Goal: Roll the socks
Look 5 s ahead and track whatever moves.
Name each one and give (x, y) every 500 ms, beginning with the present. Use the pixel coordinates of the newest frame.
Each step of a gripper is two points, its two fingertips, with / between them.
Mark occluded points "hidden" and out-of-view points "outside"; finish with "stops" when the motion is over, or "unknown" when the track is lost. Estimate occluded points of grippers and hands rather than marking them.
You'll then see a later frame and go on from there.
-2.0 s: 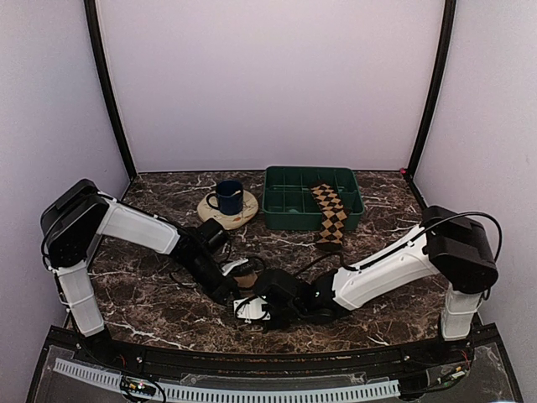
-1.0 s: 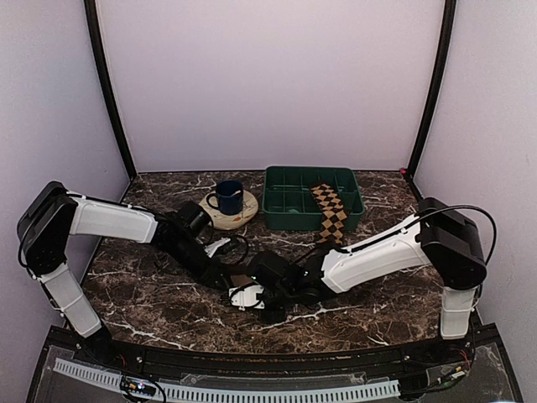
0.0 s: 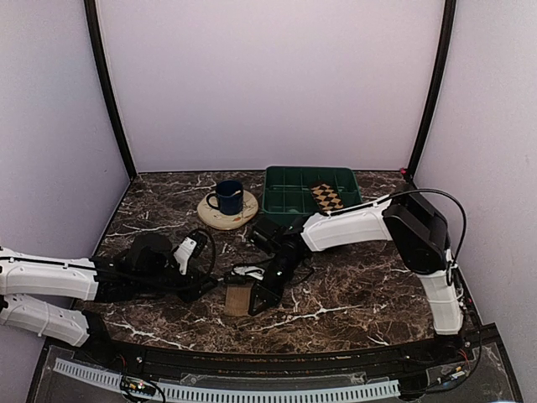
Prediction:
tan ribbed sock: (238, 299) (242, 297) (243, 298) (245, 298) (245, 298) (245, 298) (245, 298) (249, 299) (249, 295) (247, 298) (246, 303)
robot's left gripper: (210, 278)/(216, 282) (223, 292)/(228, 298) (236, 304)/(242, 314) (238, 304)/(243, 316) (242, 305)/(246, 316) (245, 308)/(249, 318) (247, 312)/(247, 313) (246, 316)/(247, 317) (240, 305)/(241, 305) (241, 315)/(242, 316) (240, 319)/(240, 319)
robot's right gripper: (252, 313)/(252, 313) (255, 312)/(255, 312) (255, 311)/(255, 311) (256, 311)/(256, 311) (257, 311)/(257, 311) (257, 312)/(257, 312) (258, 312)/(258, 312) (265, 303)/(268, 303) (273, 293)/(277, 290) (264, 306)/(268, 295) (258, 320)/(259, 304)

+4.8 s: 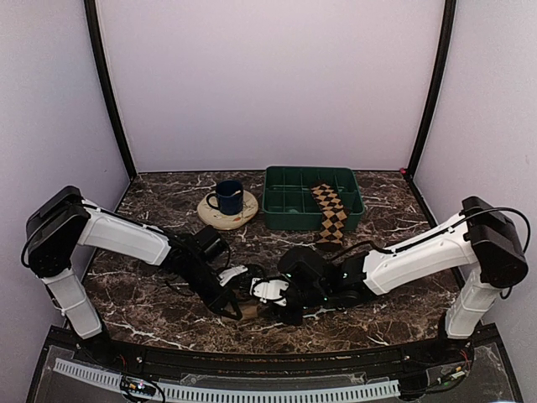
robot's left gripper: (239, 318)/(240, 318) (241, 319)/(241, 320) (241, 321)/(242, 321) (240, 321)/(240, 321) (235, 314)/(240, 317) (221, 283)/(230, 288) (198, 270)/(209, 275) (212, 284)/(222, 292) (225, 304)/(232, 316) (234, 309)/(240, 322) (238, 312)/(243, 324)
robot's right gripper: (260, 316)/(263, 302) (250, 327)/(250, 310) (252, 328)/(251, 312) (250, 318)/(250, 312) (249, 315)/(249, 313) (248, 315)/(248, 314) (250, 313)/(250, 313) (249, 316)/(250, 316) stops

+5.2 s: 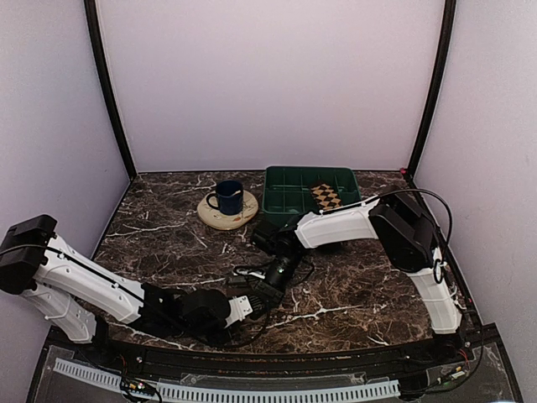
tan ribbed sock: (245, 304) (246, 304) (247, 304) (250, 305) (257, 309) (257, 307) (251, 305) (249, 306) stops
robot's left gripper: (240, 317)/(242, 323) (243, 317)/(245, 323) (245, 319)/(246, 320) (247, 318)/(248, 320) (252, 321)/(253, 323) (249, 318)/(250, 319) (247, 315)/(247, 315) (246, 314)/(247, 315) (246, 315)/(247, 315) (246, 315)/(246, 315) (242, 311)/(246, 312)
robot's right gripper: (253, 317)/(253, 317) (255, 318)/(255, 318) (256, 318)/(256, 318) (257, 317)/(259, 316) (268, 309)/(270, 308) (273, 295)/(275, 294) (281, 290)/(284, 287) (268, 311)/(272, 299) (256, 320)/(258, 305) (255, 319)/(255, 308) (255, 315)/(255, 311)

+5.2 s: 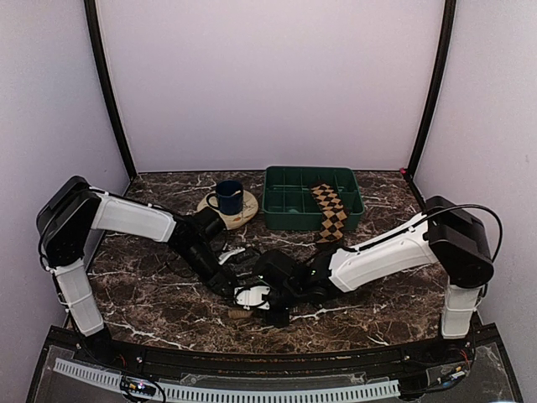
tan ribbed sock: (245, 307) (242, 305) (245, 305) (248, 306) (251, 307) (254, 309) (257, 310) stops
robot's left gripper: (237, 299)/(241, 301) (218, 274)/(225, 277) (220, 280)/(227, 286) (232, 296)/(239, 306) (245, 306)/(250, 318) (247, 309)/(252, 322) (252, 316)/(253, 319) stops
robot's right gripper: (255, 315)/(255, 311) (252, 312)/(253, 309) (254, 311)/(254, 309) (257, 314)/(258, 313) (259, 317)/(259, 316) (261, 318)/(261, 317) (262, 319)/(262, 318) (266, 320)/(267, 318) (279, 312)/(280, 310) (289, 298)/(292, 293) (283, 311)/(286, 299)

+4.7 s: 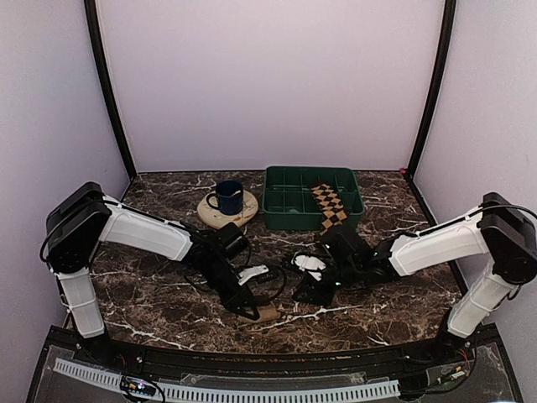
tan ribbed sock: (259, 312) (258, 313) (258, 313) hidden hidden (249, 315) (248, 313) (247, 309) (248, 308) (250, 311) (252, 312)
robot's left gripper: (255, 317)/(256, 318) (255, 318)/(256, 319) (253, 319)/(254, 320) (252, 320)/(253, 321) (250, 319)/(251, 320) (243, 300)/(246, 303) (228, 280)/(233, 283) (222, 283)/(228, 289) (234, 302)/(239, 311) (245, 303)/(249, 313) (248, 310)/(251, 321)
robot's right gripper: (293, 298)/(296, 291) (273, 319)/(276, 304) (268, 322)/(269, 307) (267, 324)/(267, 312) (264, 321)/(264, 318) (264, 321)/(264, 318) (260, 317)/(261, 315) (260, 316)/(260, 314) (262, 315)/(263, 314) stops

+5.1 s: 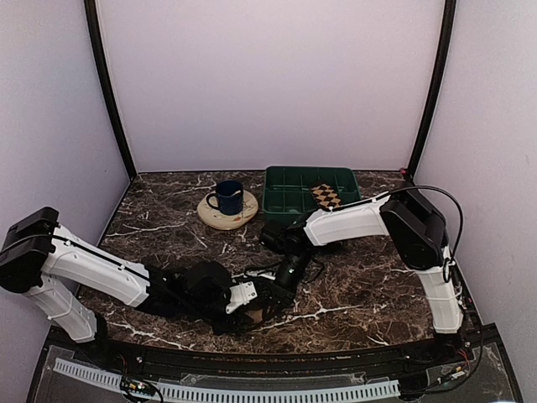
tan ribbed sock: (253, 312) (255, 313) (256, 313) (254, 312) (252, 311) (250, 310) (247, 313) (245, 314) (243, 313) (241, 313) (239, 311)
robot's left gripper: (248, 312)/(252, 323) (252, 317)/(253, 319) (253, 316)/(253, 318) (249, 312)/(249, 313) (248, 310)/(248, 311) (246, 311)/(247, 311) (244, 313)/(244, 314) (244, 314)/(244, 315) (243, 315)/(243, 315) (238, 311)/(240, 312) (232, 290)/(237, 294)
robot's right gripper: (265, 318)/(266, 317) (267, 317)/(267, 317) (271, 317)/(272, 315) (276, 304)/(277, 301) (287, 287)/(290, 281) (272, 305)/(275, 292) (258, 323)/(260, 309) (256, 322)/(256, 307) (253, 317)/(253, 312) (250, 315)/(250, 310) (248, 315)/(248, 311)

